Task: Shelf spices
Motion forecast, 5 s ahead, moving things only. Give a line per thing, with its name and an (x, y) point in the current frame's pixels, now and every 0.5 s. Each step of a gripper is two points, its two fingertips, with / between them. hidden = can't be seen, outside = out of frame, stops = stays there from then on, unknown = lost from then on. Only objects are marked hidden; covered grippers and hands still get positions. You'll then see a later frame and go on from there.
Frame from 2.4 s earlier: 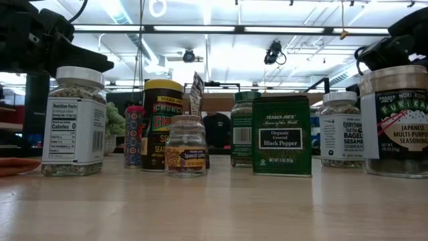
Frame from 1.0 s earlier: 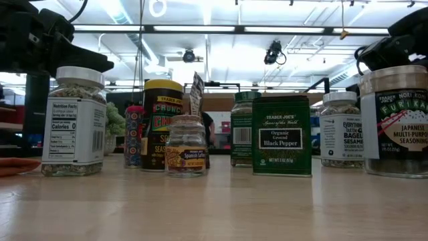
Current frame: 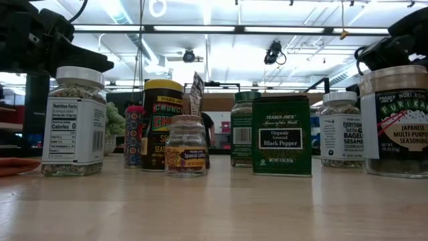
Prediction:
robot's left gripper: (113, 66)/(106, 60) (113, 40)/(107, 37) (106, 11)/(99, 1) (105, 9)/outside (105, 9)/outside (105, 9)/outside (104, 8)/outside (107, 10)/(104, 0) (136, 8)/outside (148, 20)/(143, 9) (103, 22)/(90, 10)

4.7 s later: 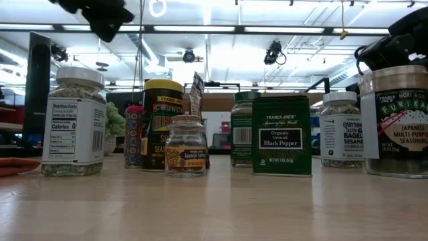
white-lidded bagel seasoning jar: (75, 122) (75, 122) (83, 122) (126, 122) (156, 122) (165, 122) stops
small glass saffron jar: (185, 147) (185, 147) (185, 147) (185, 147) (196, 147) (203, 147) stops
robot's left gripper: (132, 18)/(124, 6) (79, 37)/(63, 24) (52, 103)/(35, 99) (79, 149)/(65, 145) (122, 126)/(111, 115) (112, 93)/(97, 86) (154, 4)/outside (165, 12)/(144, 0) (173, 10)/outside (178, 19)/(153, 3) (184, 47)/(147, 40)

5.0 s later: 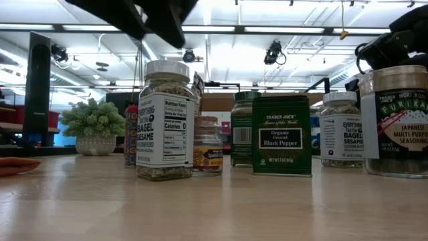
white-lidded bagel seasoning jar: (165, 122) (169, 120) (170, 121) (165, 113) (189, 47) (195, 34) (188, 64) (189, 69) (189, 74) (190, 78) (190, 79)
robot's left gripper: (184, 47)/(147, 40) (196, 89)/(158, 89) (194, 98)/(154, 99) (188, 93)/(157, 92) (202, 20)/(187, 10) (199, 29)/(195, 24) (189, 56)/(189, 52) (190, 72)/(190, 69) (191, 72)/(191, 68) stops

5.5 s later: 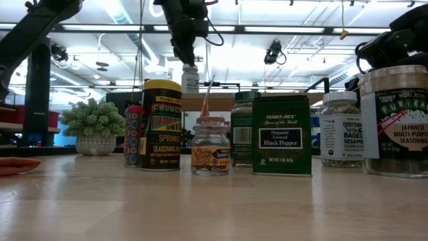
robot's left gripper: (193, 71)/(193, 67) (182, 73)/(183, 71) (185, 68)/(185, 65) (180, 49)/(180, 46) (206, 13)/outside (253, 25)/(254, 10) (223, 45)/(221, 29) (157, 53)/(150, 38) (136, 69)/(129, 56) (137, 70)/(131, 58) (138, 66)/(132, 53)
robot's right gripper: (336, 103)/(327, 105) (336, 103)/(327, 105) (336, 103)/(327, 105) (335, 101)/(326, 103) (335, 100)/(326, 103) (335, 100)/(326, 102) (335, 100)/(326, 102) (334, 99)/(325, 101) (334, 98)/(325, 100) (333, 97)/(324, 99) (330, 84)/(323, 90)

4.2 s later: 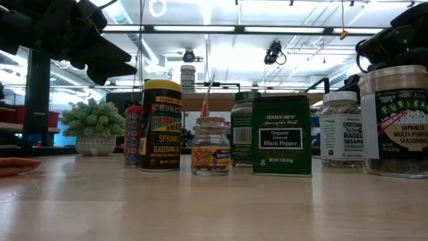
robot's right gripper: (334, 97)/(325, 100) (334, 95)/(325, 99) (327, 77)/(320, 84) (300, 54)/(297, 58) (251, 65)/(246, 64) (256, 75)/(241, 77) (265, 113)/(237, 111) (249, 110)/(238, 111) (247, 98)/(245, 112) (244, 91)/(242, 105) (244, 73)/(243, 78)

